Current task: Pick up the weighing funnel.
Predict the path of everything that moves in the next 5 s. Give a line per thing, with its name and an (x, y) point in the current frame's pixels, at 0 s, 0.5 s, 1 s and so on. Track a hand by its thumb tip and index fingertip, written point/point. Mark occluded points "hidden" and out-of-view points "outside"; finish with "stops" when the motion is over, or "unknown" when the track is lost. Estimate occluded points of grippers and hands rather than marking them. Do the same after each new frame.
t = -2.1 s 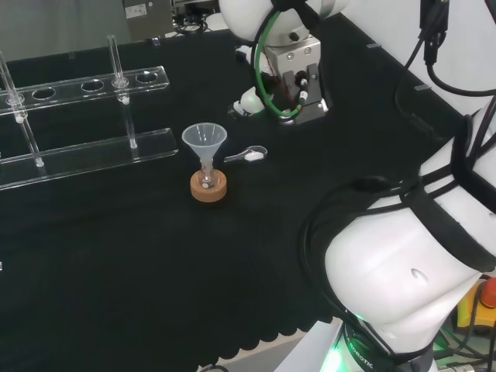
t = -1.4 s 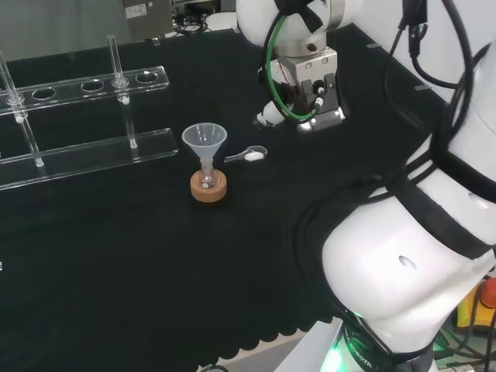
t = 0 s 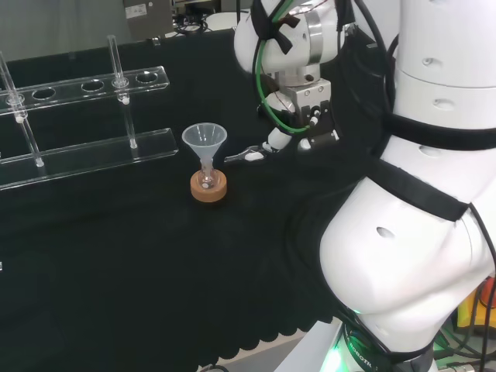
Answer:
white robot hand: (259, 150)/(264, 126) (255, 153)/(260, 129) (254, 156)/(258, 133) (252, 158)/(257, 136) (255, 160)/(259, 138) (254, 161)/(258, 139) (254, 162)/(258, 141) (253, 164)/(257, 142) stops

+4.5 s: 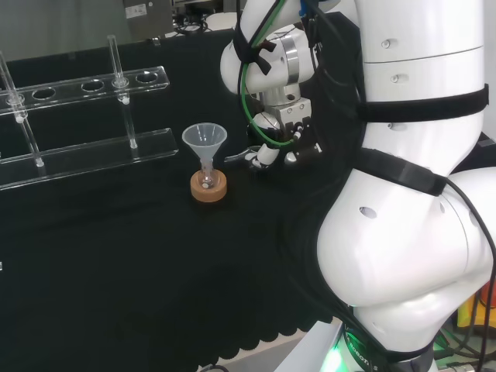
clear glass weighing funnel: (248, 154) (248, 154) (247, 154) (247, 154) (247, 154) (247, 154) (247, 154) (246, 153) (257, 153) (264, 145) (269, 130)
white robot hand: (252, 166)/(256, 144) (251, 166)/(255, 145) (250, 165)/(255, 145) (250, 165)/(255, 146) (250, 164)/(256, 146) (250, 164)/(255, 146) (249, 163)/(255, 145) (249, 162)/(255, 145) (260, 161)/(266, 145) (267, 153)/(273, 136) (272, 139)/(278, 122)

